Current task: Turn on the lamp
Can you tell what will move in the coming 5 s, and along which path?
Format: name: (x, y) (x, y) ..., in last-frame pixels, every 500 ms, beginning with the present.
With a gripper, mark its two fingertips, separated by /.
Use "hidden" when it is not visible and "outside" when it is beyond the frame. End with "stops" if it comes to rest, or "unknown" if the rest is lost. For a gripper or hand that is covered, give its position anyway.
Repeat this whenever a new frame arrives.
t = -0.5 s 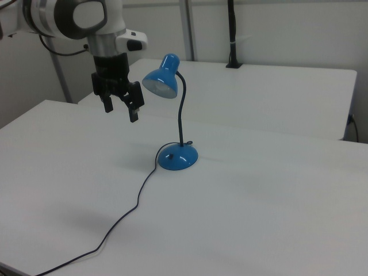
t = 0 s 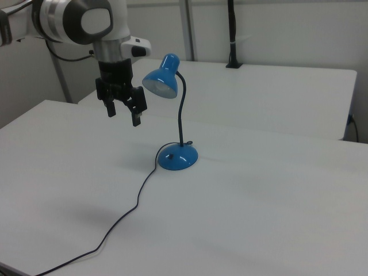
gripper: (137, 124)/(114, 116) (137, 122)/(115, 114) (132, 121)/(120, 117) (151, 129)/(151, 129) (171, 143)/(171, 143) (172, 150)/(172, 150) (172, 153)/(172, 153) (171, 151)/(171, 151) (170, 147)/(170, 147) (140, 141)/(140, 141) (121, 131)/(113, 129)

